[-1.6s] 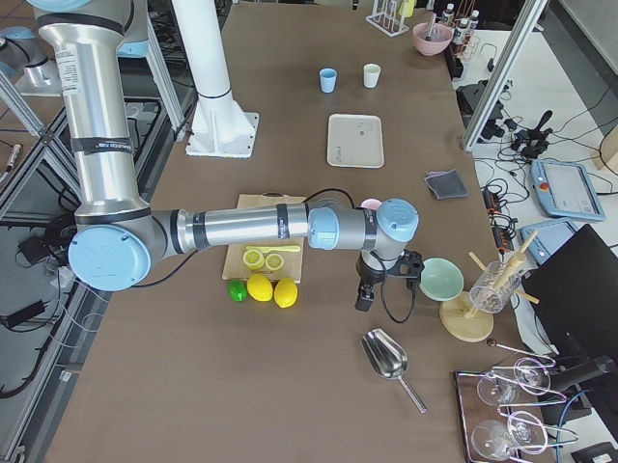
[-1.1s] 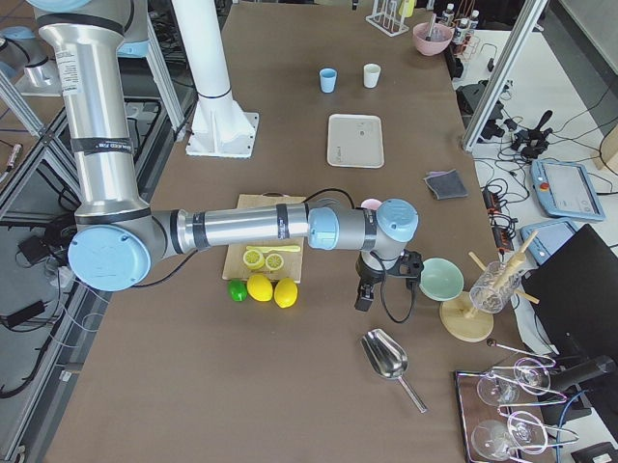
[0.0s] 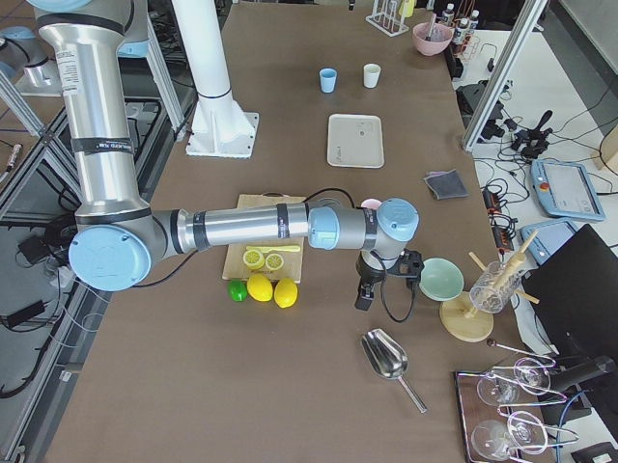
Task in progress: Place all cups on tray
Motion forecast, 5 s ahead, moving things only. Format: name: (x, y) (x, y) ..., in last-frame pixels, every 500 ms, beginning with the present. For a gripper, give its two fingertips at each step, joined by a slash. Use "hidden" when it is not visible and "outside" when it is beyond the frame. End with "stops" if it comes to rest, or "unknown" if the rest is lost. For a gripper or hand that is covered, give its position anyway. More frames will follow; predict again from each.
robot's left gripper: outside/(349, 5) outside/(349, 5) outside/(350, 5) outside/(350, 4) outside/(350, 4) outside/(351, 3) (349, 1)/(351, 9) (337, 19)/(341, 27) (320, 41)/(324, 51) (321, 51)/(324, 61) (325, 57)/(328, 67)
robot's right gripper: (362, 275)/(359, 305) (362, 273)/(358, 303) (361, 273)/(357, 303) (361, 270)/(358, 300) (359, 267)/(356, 297) (357, 266)/(355, 296) (354, 267)/(352, 297) stops

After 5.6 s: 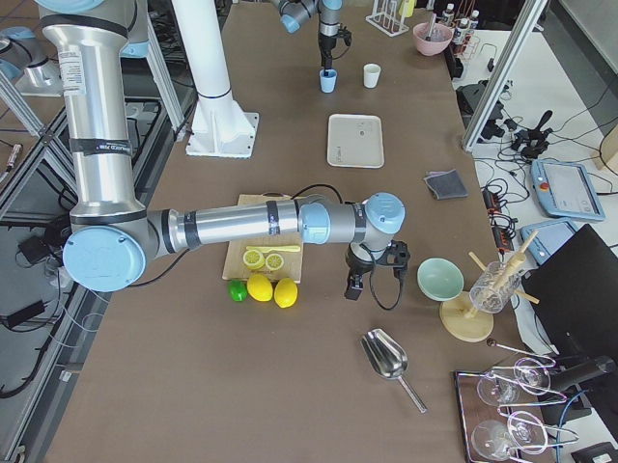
blue cup: (328, 80) (328, 79) (327, 78) (336, 87) (346, 97) (349, 107) (348, 116) stops
robot's left gripper: (322, 62)/(325, 72) (322, 69)/(323, 71) (323, 67)/(323, 67) (334, 78)/(334, 78) (342, 88)/(342, 88) (345, 102)/(345, 102) (344, 107)/(344, 108) (346, 95)/(352, 103) (352, 66)/(361, 75) (360, 39)/(365, 49) (363, 28)/(367, 37)
robot's right gripper: (350, 265)/(348, 295) (350, 265)/(347, 294) (350, 264)/(348, 293) (354, 253)/(353, 282) (357, 246)/(356, 275) (357, 243)/(355, 271) (357, 241)/(355, 269) (357, 230)/(356, 258) (358, 207)/(358, 232) (348, 195)/(350, 217) (330, 199)/(331, 222)

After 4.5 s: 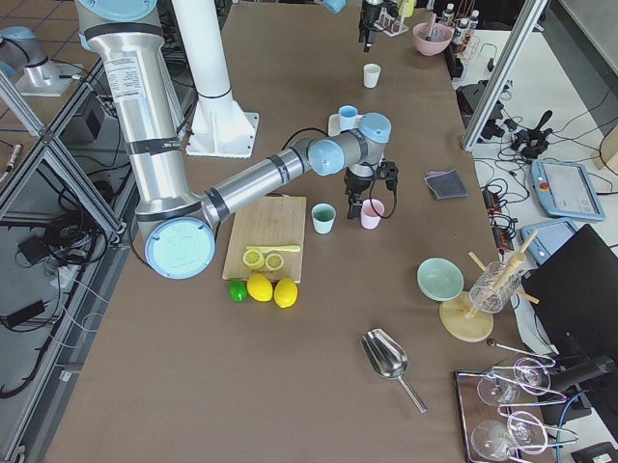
green cup: (323, 218) (323, 218) (323, 218) (323, 218) (323, 218) (323, 218) (325, 203) (328, 184) (331, 165) (337, 148) (336, 145)
robot's left gripper: (360, 39)/(365, 48) (363, 28)/(367, 37) (363, 27)/(366, 36) (363, 28)/(366, 37) (363, 28)/(366, 37) (363, 28)/(366, 38) (362, 27)/(365, 37) (364, 23)/(367, 33) (372, 12)/(373, 22) (376, 6)/(376, 15) (377, 5)/(377, 14)
robot's right gripper: (347, 195)/(349, 217) (330, 200)/(331, 222) (318, 209)/(318, 232) (321, 210)/(322, 232) (323, 214)/(324, 236) (322, 218)/(322, 231) (323, 215)/(323, 215) (329, 197)/(329, 197) (329, 171)/(329, 171) (337, 153)/(337, 153) (336, 147)/(336, 147)

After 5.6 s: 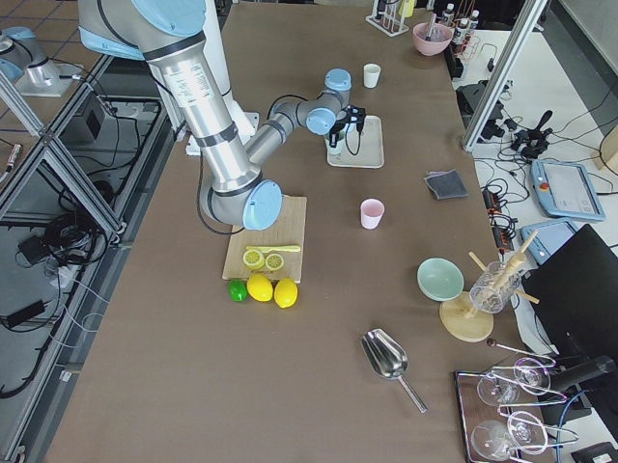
robot's left gripper: (377, 6)/(377, 15) (378, 6)/(377, 15) (379, 6)/(378, 15) (380, 7)/(379, 16) (374, 22)/(375, 31) (366, 39)/(367, 49) (363, 48)/(364, 58) (366, 52)/(366, 62) (366, 56)/(366, 66) (366, 60)/(367, 69) (368, 66)/(368, 68)
robot's right gripper: (333, 146)/(333, 146) (335, 148)/(335, 149) (339, 137)/(337, 150) (353, 134)/(350, 154) (359, 145)/(357, 167) (360, 154)/(359, 176) (362, 158)/(361, 180) stops

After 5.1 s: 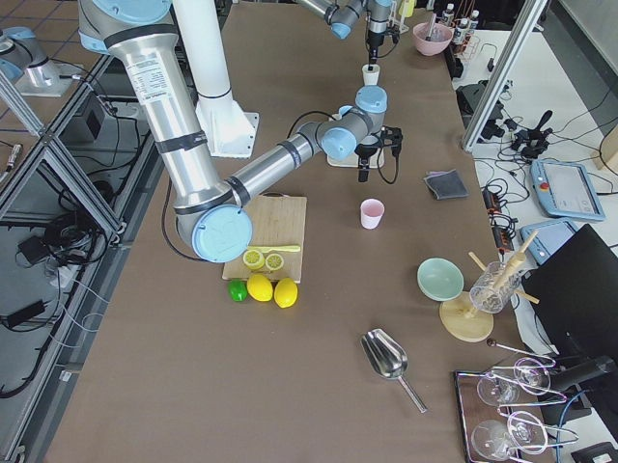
white cup: (371, 76) (374, 79) (376, 80) hidden hidden (368, 118) stops
robot's left gripper: (369, 66)/(369, 67) (376, 59)/(376, 60) (370, 81)/(370, 81) (368, 99)/(368, 99) (363, 107)/(364, 108) (365, 98)/(370, 106) (377, 76)/(383, 86) (379, 66)/(385, 76) stops
robot's right gripper: (363, 158)/(362, 180) (364, 157)/(363, 179) (365, 159)/(364, 181) (365, 159)/(364, 181) (365, 160)/(364, 182) (366, 162)/(365, 184) (374, 175)/(375, 197) (383, 191)/(387, 214) (379, 197)/(382, 219) (374, 202)/(377, 224) (371, 207)/(374, 229)

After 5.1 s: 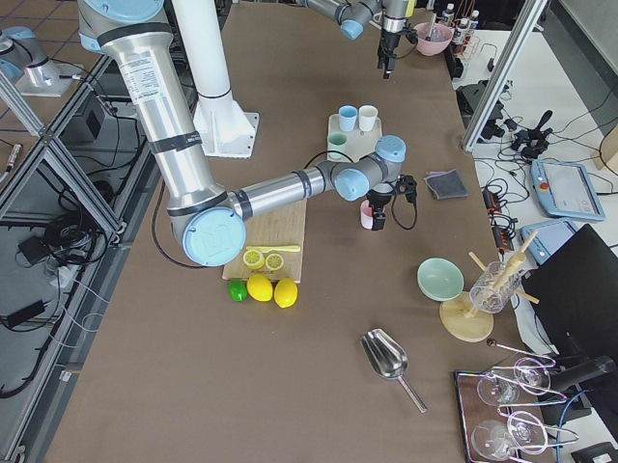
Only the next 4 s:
pink cup: (372, 213) (372, 211) (373, 209) (374, 207) (372, 186) (371, 164) (369, 149) (366, 149) (363, 149)
robot's left gripper: (379, 66)/(384, 76) (379, 66)/(384, 75) (379, 66)/(384, 75) (381, 61)/(387, 70) (383, 47)/(387, 57) (384, 37)/(387, 45) (384, 36)/(387, 44) stops
robot's right gripper: (371, 207)/(374, 229) (371, 211)/(374, 230) (372, 218)/(373, 221) (376, 213)/(376, 213) (379, 193)/(379, 193) (374, 163)/(374, 164) (367, 150)/(367, 151) (362, 150)/(362, 150) (362, 141)/(361, 153)

